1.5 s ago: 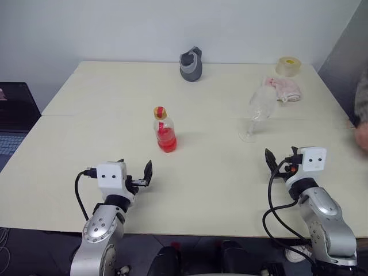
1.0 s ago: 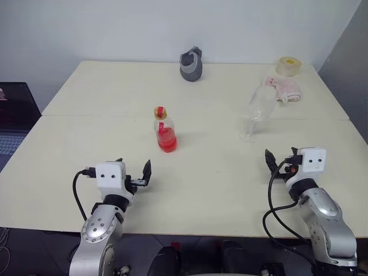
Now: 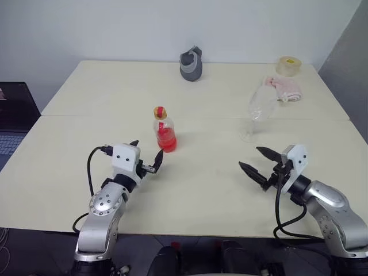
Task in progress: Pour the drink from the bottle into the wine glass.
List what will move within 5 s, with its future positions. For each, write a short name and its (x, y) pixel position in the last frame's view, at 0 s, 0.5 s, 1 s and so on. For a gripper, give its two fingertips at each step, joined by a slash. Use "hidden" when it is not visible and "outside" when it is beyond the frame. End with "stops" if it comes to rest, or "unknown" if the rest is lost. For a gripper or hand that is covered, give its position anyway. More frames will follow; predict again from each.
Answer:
plastic bottle with red drink: (165, 132) (166, 130) (167, 128) (167, 129) (167, 131) (168, 132) (166, 132) (187, 125) (191, 124) (189, 123) (183, 123)
yellow bottle cap with red tape: (160, 113) (161, 110) (163, 107) (162, 108) (163, 111) (164, 112) (163, 111) (187, 104) (191, 103) (189, 102) (179, 99)
left gripper: (139, 140)/(163, 149) (144, 135)/(167, 144) (149, 129)/(171, 139) (155, 127)/(177, 135) (158, 126)/(181, 132) (163, 123)/(179, 126) (160, 124)/(177, 129) (183, 118)/(199, 127) (187, 117)/(203, 126) (186, 116)/(202, 124) (180, 116)/(198, 125)
right gripper: (239, 162)/(256, 147) (234, 158)/(250, 143) (230, 155)/(245, 139) (230, 154)/(245, 138) (230, 154)/(246, 138) (231, 154)/(247, 139) (213, 120)/(233, 105) (188, 109)/(207, 94) (182, 104)/(198, 91) (183, 101)/(189, 94) (175, 100)/(178, 88)

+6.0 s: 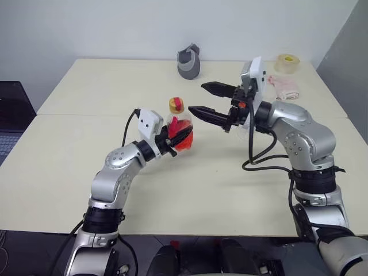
plastic bottle with red drink: (180, 126) (185, 123) (189, 122) (184, 126) (179, 131) (182, 128) (184, 126) (185, 125) (182, 118) (194, 111) (192, 114)
yellow bottle cap with red tape: (177, 105) (183, 102) (187, 102) (185, 104) (182, 106) (189, 102) (189, 101) (189, 98) (182, 92) (195, 85) (194, 90)
left gripper: (177, 118)/(193, 126) (182, 115)/(198, 123) (186, 116)/(202, 123) (181, 119)/(196, 128) (175, 123)/(190, 132) (179, 121)/(194, 131) (181, 119)/(197, 128) (181, 118)/(198, 127) (177, 112)/(194, 119) (187, 106)/(204, 112) (187, 108)/(203, 113)
right gripper: (188, 108)/(201, 86) (181, 102)/(192, 86) (175, 98)/(182, 89) (174, 101)/(177, 91) (172, 105)/(173, 94) (181, 101)/(180, 90) (179, 102)/(179, 88) (178, 110)/(179, 80) (191, 94)/(205, 70) (179, 87)/(201, 72) (181, 83)/(195, 74)

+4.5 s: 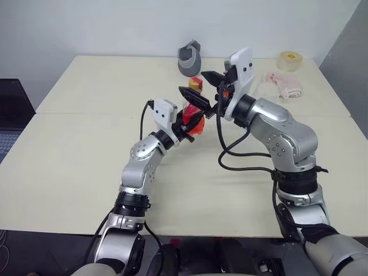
plastic bottle with red drink: (194, 111) (192, 114) (187, 117) (194, 128) (191, 126) (187, 128) (179, 131) (179, 125) (181, 122) (183, 121) (181, 124)
yellow bottle cap with red tape: (195, 85) (194, 90) (188, 91) (186, 105) (183, 103) (180, 104) (172, 108) (174, 103) (177, 102) stops
left gripper: (187, 106)/(204, 112) (187, 108)/(203, 113) (182, 111)/(199, 117) (191, 122)/(210, 132) (189, 121)/(206, 130) (183, 122)/(201, 131) (175, 125)/(192, 132) (174, 119)/(191, 125) (177, 118)/(193, 124) (178, 116)/(194, 122) (177, 119)/(193, 125)
right gripper: (179, 87)/(201, 72) (181, 83)/(195, 74) (175, 85)/(182, 76) (174, 105)/(173, 89) (172, 106)/(171, 89) (182, 114)/(185, 89) (183, 112)/(193, 82) (175, 106)/(191, 79) (163, 96)/(182, 71) (164, 99)/(182, 76) (168, 102)/(185, 75)

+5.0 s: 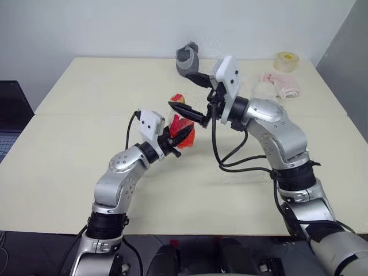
plastic bottle with red drink: (181, 124) (179, 123) (182, 124) (186, 125) (183, 128) (181, 126) (181, 127) (181, 127) (182, 127) (183, 132) (183, 140)
yellow bottle cap with red tape: (178, 102) (174, 101) (177, 102) (183, 102) (182, 105) (179, 103) (179, 103) (180, 103) (180, 103) (182, 108) (187, 113)
left gripper: (177, 119)/(193, 125) (174, 118)/(191, 124) (177, 120)/(194, 126) (181, 121)/(198, 127) (179, 123)/(195, 129) (175, 122)/(192, 128) (176, 122)/(193, 128) (176, 122)/(193, 128) (177, 122)/(194, 128) (178, 126)/(195, 133) (179, 134)/(196, 141)
right gripper: (168, 102)/(185, 75) (198, 107)/(213, 82) (169, 107)/(186, 81) (167, 104)/(185, 79) (181, 108)/(198, 84) (194, 107)/(211, 84) (169, 103)/(186, 80) (170, 102)/(182, 85) (170, 101)/(178, 89) (172, 107)/(176, 96) (179, 114)/(179, 102)

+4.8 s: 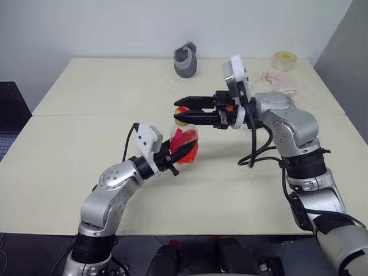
plastic bottle with red drink: (184, 139) (182, 141) (180, 142) (185, 138) (192, 138) (185, 128) (158, 111) (131, 102) (133, 114) (133, 118) (132, 120)
yellow bottle cap with red tape: (182, 116) (195, 109) (216, 113) (253, 136) (261, 148) (264, 152) (264, 152) (266, 153) hidden hidden hidden
left gripper: (180, 133)/(197, 140) (178, 135)/(195, 143) (176, 136)/(192, 144) (181, 132)/(197, 140) (188, 132)/(205, 140) (180, 123)/(197, 130) (151, 108)/(169, 111) (123, 101)/(141, 102) (125, 111)/(141, 112) (124, 116)/(144, 116) (122, 124)/(144, 125)
right gripper: (174, 116)/(174, 103) (187, 111)/(187, 99) (208, 114)/(210, 104) (243, 133)/(252, 129) (252, 143)/(264, 140) (250, 140)/(271, 136) (222, 132)/(243, 118) (185, 125)/(202, 109) (178, 128)/(196, 109) (180, 126)/(198, 107) (182, 125)/(201, 107)

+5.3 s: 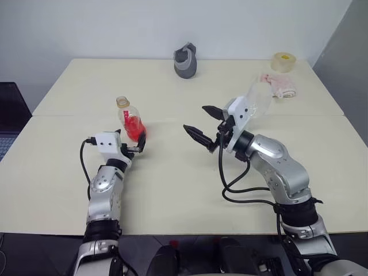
clear wine glass: (254, 108) (255, 108) (255, 108) (255, 108) (254, 108) (250, 105) (246, 102) (210, 110) (199, 121) stops
left gripper: (120, 129)/(144, 130) (144, 140)/(167, 146) (162, 143)/(184, 155) (169, 144)/(190, 159) (172, 144)/(192, 161) (164, 145)/(185, 160) (156, 145)/(177, 159) (137, 156)/(161, 167) (139, 153)/(164, 164) (143, 148)/(167, 159) (143, 144)/(167, 154)
right gripper: (183, 125)/(202, 106) (210, 140)/(230, 126) (226, 140)/(246, 131) (232, 132)/(254, 126) (235, 125)/(255, 122) (233, 119)/(246, 117) (231, 112)/(238, 111) (195, 125)/(198, 122) (185, 137)/(194, 132) (184, 140)/(201, 131) (193, 148)/(208, 132)

